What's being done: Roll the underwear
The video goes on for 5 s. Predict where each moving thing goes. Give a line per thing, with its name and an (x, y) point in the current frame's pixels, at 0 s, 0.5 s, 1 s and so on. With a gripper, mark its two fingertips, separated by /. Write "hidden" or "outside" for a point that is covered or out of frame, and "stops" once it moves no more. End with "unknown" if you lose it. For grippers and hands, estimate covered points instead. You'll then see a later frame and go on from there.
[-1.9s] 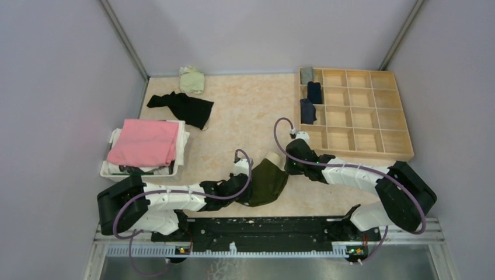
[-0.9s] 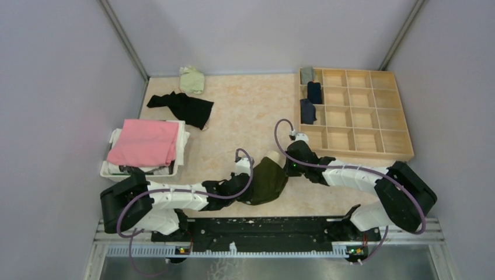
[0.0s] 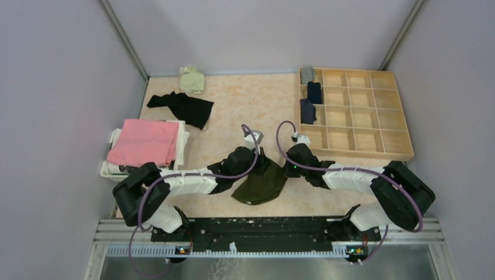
robot's right gripper: (284, 169)/(284, 169) (284, 169)/(284, 169) (284, 169)/(284, 169) (284, 169)/(284, 169) (286, 170)/(286, 170) (287, 169)/(287, 169) (275, 177)/(275, 177) (277, 182)/(278, 182) (286, 164)/(296, 165) (287, 163)/(298, 166) (284, 162)/(291, 164)

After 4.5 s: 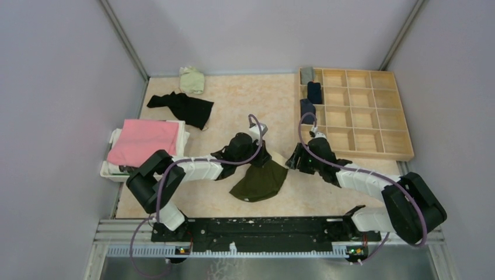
olive green underwear with cream waistband: (261, 178) (261, 178) (261, 178) (261, 178) (268, 185) (270, 185) (271, 186) (270, 186) (268, 184) stops
robot's right gripper: (287, 163)/(297, 165) (284, 162)/(291, 164) (284, 162)/(290, 164) (284, 164)/(288, 166) (286, 163)/(286, 163) (284, 162)/(284, 162) (284, 163)/(285, 163) (284, 163)/(285, 163) (284, 162)/(284, 162) (277, 161)/(278, 161) (272, 159)/(272, 159)

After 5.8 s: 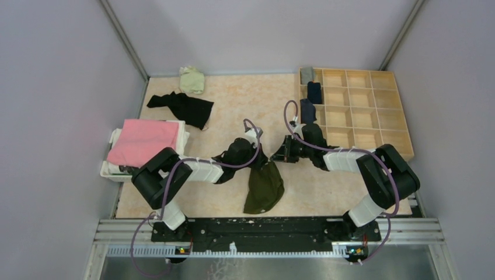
robot's left gripper: (268, 159)/(268, 159) (262, 161)/(262, 161) (261, 157)/(261, 157) (262, 160)/(262, 160) (266, 161)/(266, 161) (266, 162)/(266, 162) (264, 159)/(264, 159) (266, 165)/(268, 166) (272, 177)/(283, 179) (277, 175)/(289, 179) (272, 179)/(285, 183)

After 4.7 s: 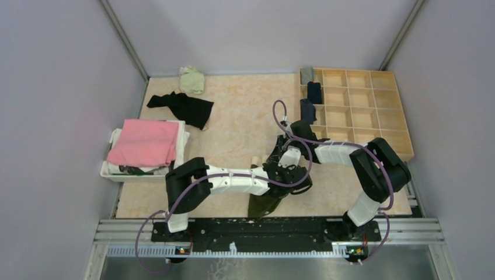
olive green underwear with cream waistband: (265, 186) (265, 186) (265, 186) (264, 186) (261, 186) (259, 188) (258, 189) (256, 191) (254, 193) stops
robot's left gripper: (274, 176)/(287, 180) (272, 180)/(284, 184) (276, 180)/(282, 182) (278, 181)/(278, 181) (273, 179)/(273, 179) (267, 181)/(267, 181) (262, 183)/(262, 183) (256, 187)/(256, 187) (248, 193)/(248, 193) stops
robot's right gripper: (268, 161)/(268, 161) (268, 161)/(268, 161) (268, 161)/(268, 161) (268, 161)/(268, 161) (269, 161)/(269, 161) (270, 163)/(270, 163) (269, 163)/(269, 163) (267, 164)/(268, 164) (264, 166)/(264, 166) (253, 165)/(254, 165) (247, 167)/(247, 167)

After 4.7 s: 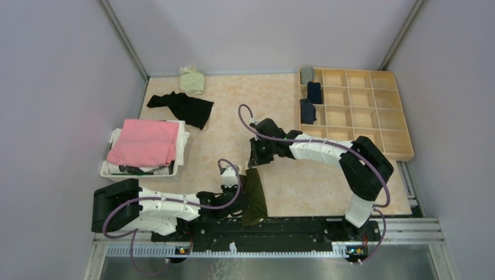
olive green underwear with cream waistband: (252, 195) (252, 195) (250, 197) (251, 195) (255, 191) (263, 189) (268, 183) (274, 188) (279, 190) (283, 192) (284, 192)
robot's left gripper: (248, 195)/(248, 195) (248, 196)/(248, 196) (247, 196)/(247, 196) (239, 195)/(239, 195) (247, 194)/(247, 194) (257, 195)/(257, 195) (255, 201)/(259, 203) (245, 196)/(250, 196) (238, 194)/(247, 193) (240, 183)/(249, 180) (250, 181)/(257, 179)
robot's right gripper: (250, 165)/(250, 165) (245, 168)/(245, 168) (236, 174)/(236, 174) (245, 166)/(245, 166) (260, 161)/(260, 161) (266, 161)/(266, 161) (270, 155)/(271, 155) (266, 160)/(266, 160) (259, 169)/(259, 168) stops

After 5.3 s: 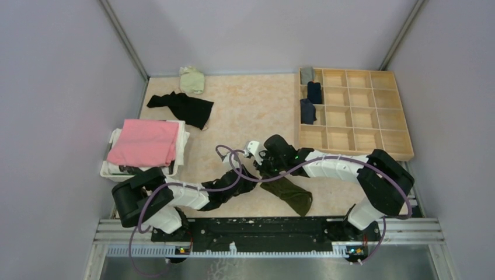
robot's right gripper: (261, 174)/(261, 173) (263, 179)/(263, 178) (260, 183)/(262, 177) (257, 183)/(262, 171) (268, 169)/(272, 165) (274, 162)/(274, 162) (268, 169)/(268, 169) (264, 175)/(264, 174) (267, 182)/(268, 181) stops

